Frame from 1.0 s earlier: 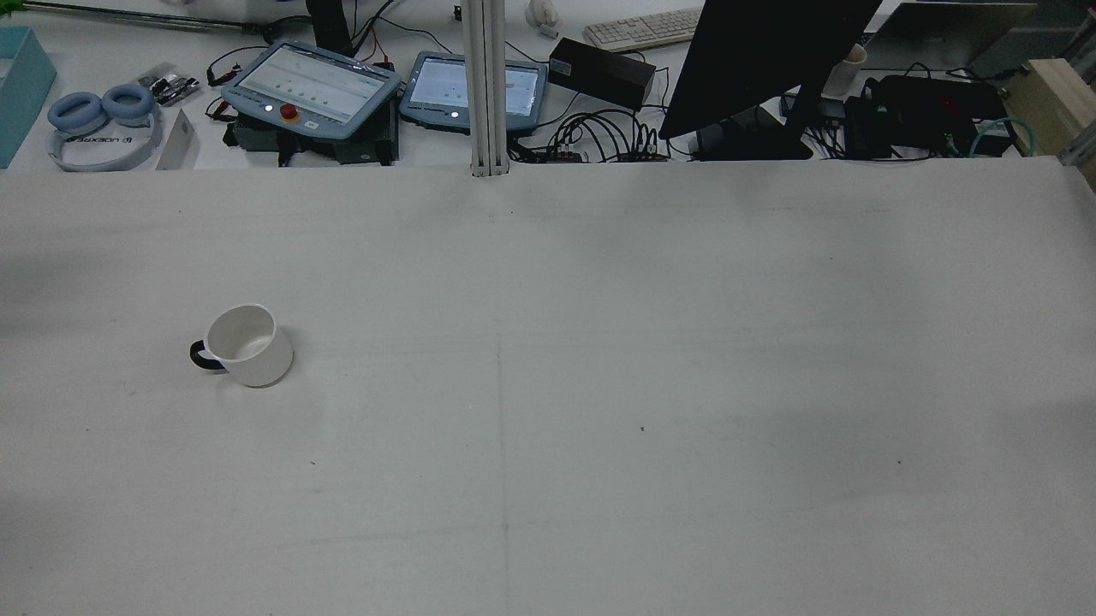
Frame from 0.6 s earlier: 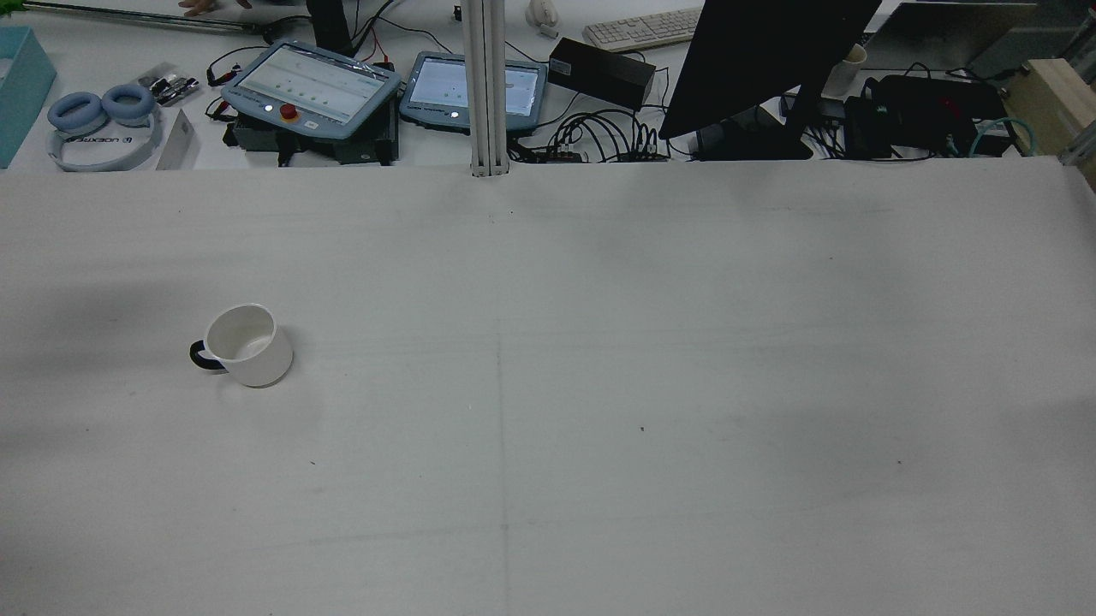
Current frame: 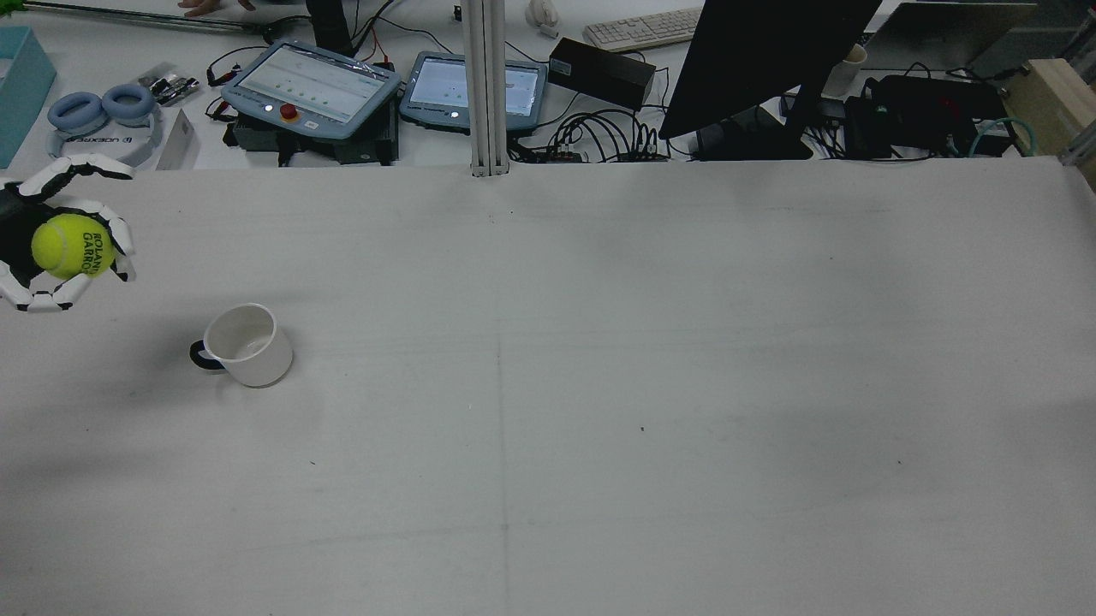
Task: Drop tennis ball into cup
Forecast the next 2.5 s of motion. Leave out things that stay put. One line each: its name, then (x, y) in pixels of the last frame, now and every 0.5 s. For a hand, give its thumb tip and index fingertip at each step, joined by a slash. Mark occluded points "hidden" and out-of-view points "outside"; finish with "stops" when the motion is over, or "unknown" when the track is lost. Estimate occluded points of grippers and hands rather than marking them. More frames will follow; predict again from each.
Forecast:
yellow tennis ball: (74, 246) (144, 263) (172, 285) (201, 306) (234, 329) (254, 342)
five-fingered robot hand: (87, 277)/(127, 279) (155, 291)/(189, 292) (186, 311)/(215, 306) (197, 316)/(223, 308) (136, 266)/(173, 270) (99, 236)/(142, 246)

